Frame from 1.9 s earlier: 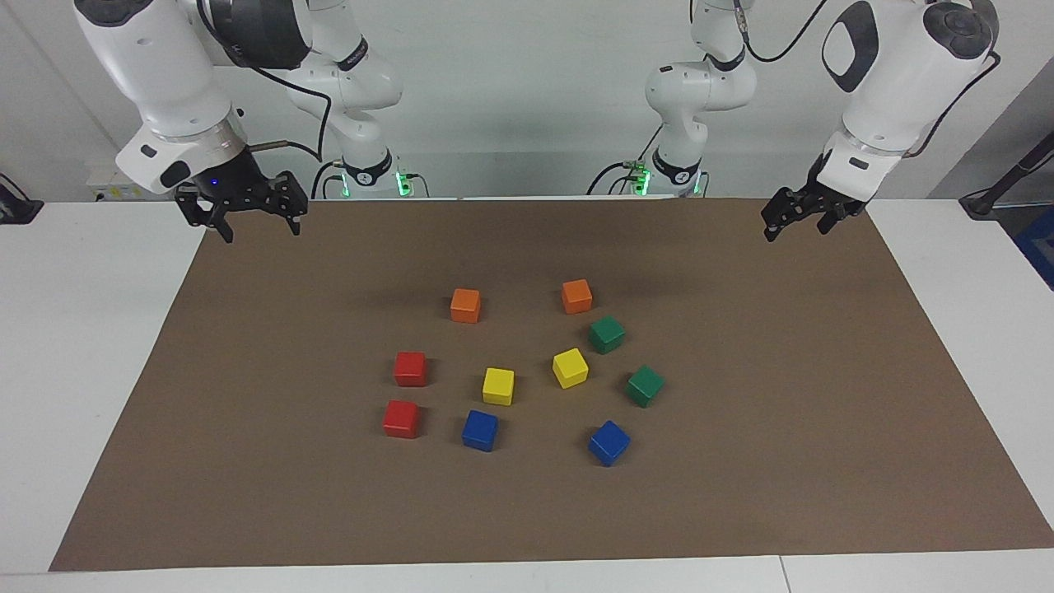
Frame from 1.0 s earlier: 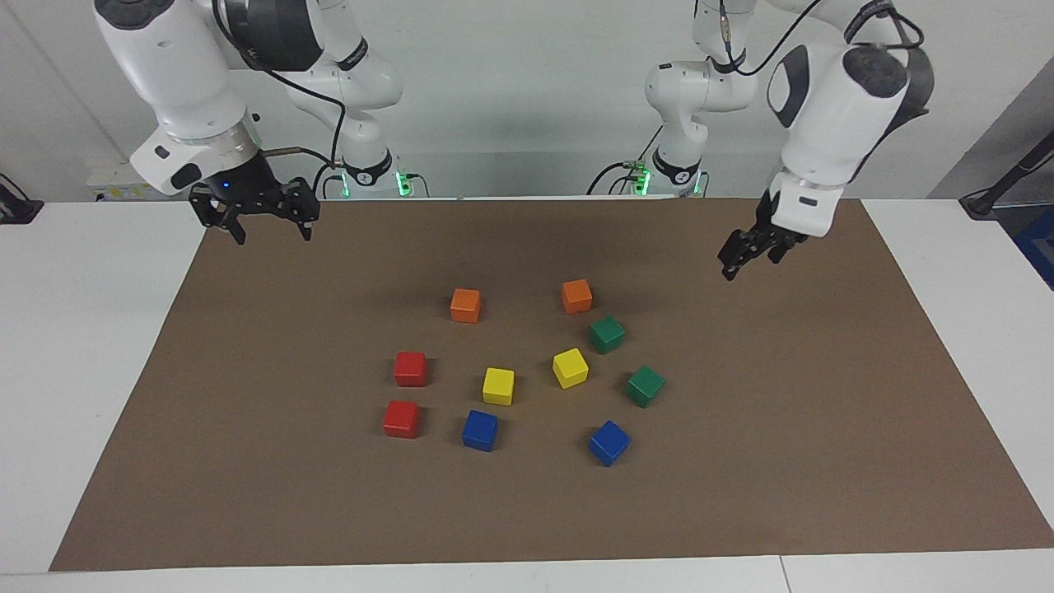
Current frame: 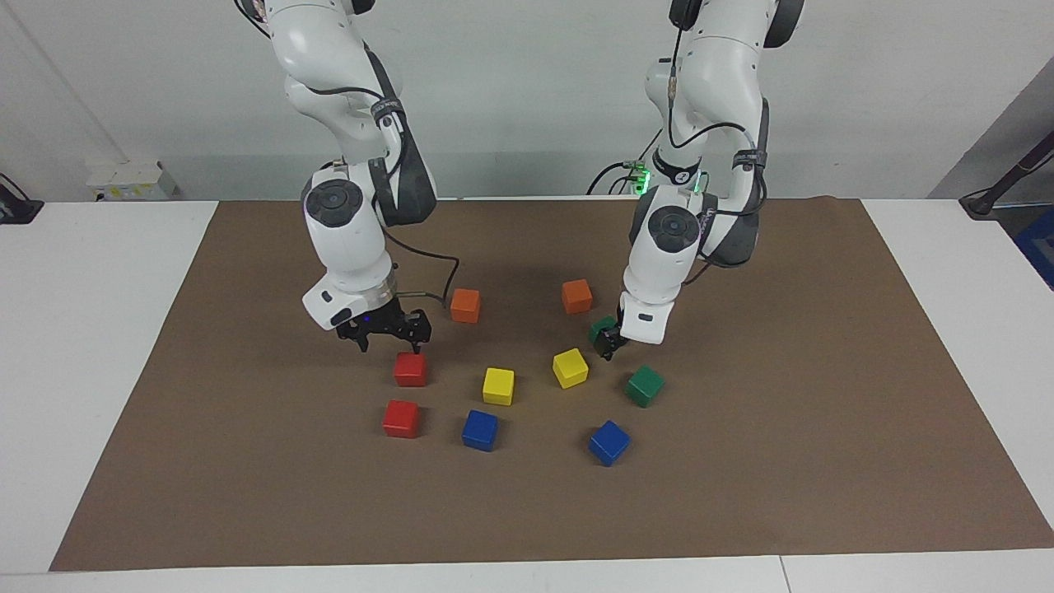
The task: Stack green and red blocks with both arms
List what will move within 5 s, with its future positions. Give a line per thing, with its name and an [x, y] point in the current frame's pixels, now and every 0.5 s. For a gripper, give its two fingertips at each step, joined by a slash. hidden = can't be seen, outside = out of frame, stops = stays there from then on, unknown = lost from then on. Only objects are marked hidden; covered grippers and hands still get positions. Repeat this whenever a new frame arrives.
red block: [410, 369] [410, 369] [410, 369] [410, 371] [389, 372] [275, 366] stops
green block: [606, 334] [608, 334] [624, 330] [783, 321] [781, 344] stops
green block: [644, 385] [644, 385] [644, 385] [644, 385] [644, 385] [644, 385] [644, 385] [644, 385] [644, 385] [644, 385] [661, 372]
robot's left gripper: [607, 358]/[641, 338] [591, 351]/[614, 336] [661, 331]/[683, 321] [766, 326]/[792, 324] [768, 354]/[794, 354] [770, 357]/[795, 356] [764, 356]/[805, 353] [715, 376]/[751, 353] [658, 402]/[686, 372] [633, 404]/[658, 374] [641, 392]/[655, 374]
robot's right gripper: [368, 351]/[415, 353] [384, 366]/[430, 369] [391, 371]/[434, 373] [401, 374]/[427, 375] [326, 370]/[354, 368] [263, 369]/[291, 366] [261, 370]/[297, 366] [269, 360]/[320, 354] [355, 365]/[406, 366] [375, 409]/[424, 412] [376, 422]/[423, 425]

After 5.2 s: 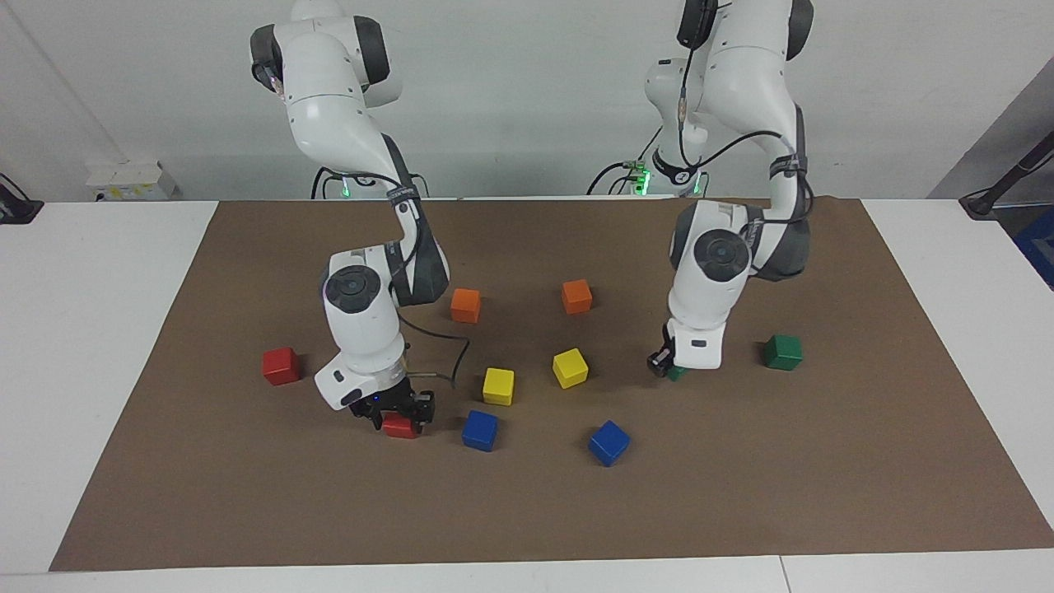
red block: [399, 420] [374, 412] [309, 384] [267, 358] stops
green block: [674, 362] [785, 319] [810, 325] [802, 338] [797, 342] stops
robot's left gripper: [665, 372]/[683, 356] [784, 316]/[809, 311] [789, 326]/[816, 327] [783, 340]/[809, 341] [777, 344]/[804, 346] [772, 342]/[806, 344] [786, 319]/[833, 322] [785, 263]/[834, 261] [780, 258]/[829, 255] stops
robot's right gripper: [379, 426]/[417, 429] [377, 427]/[404, 431] [278, 383]/[310, 381] [256, 371]/[287, 367] [261, 370]/[291, 365] [256, 367]/[286, 362] [244, 364]/[296, 357] [226, 323]/[285, 312] [220, 246]/[283, 234] [220, 238]/[283, 229] [220, 237]/[282, 229]

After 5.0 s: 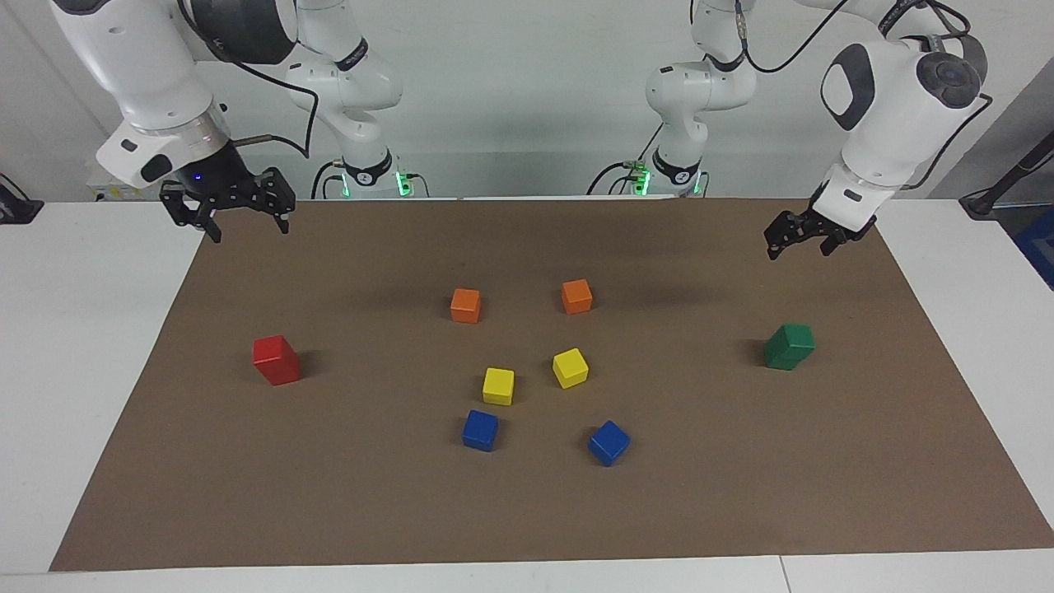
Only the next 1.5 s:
robot's left gripper: [775, 252]/[824, 247] [779, 237]/[829, 232] [781, 235]/[831, 230] [783, 224]/[834, 219]

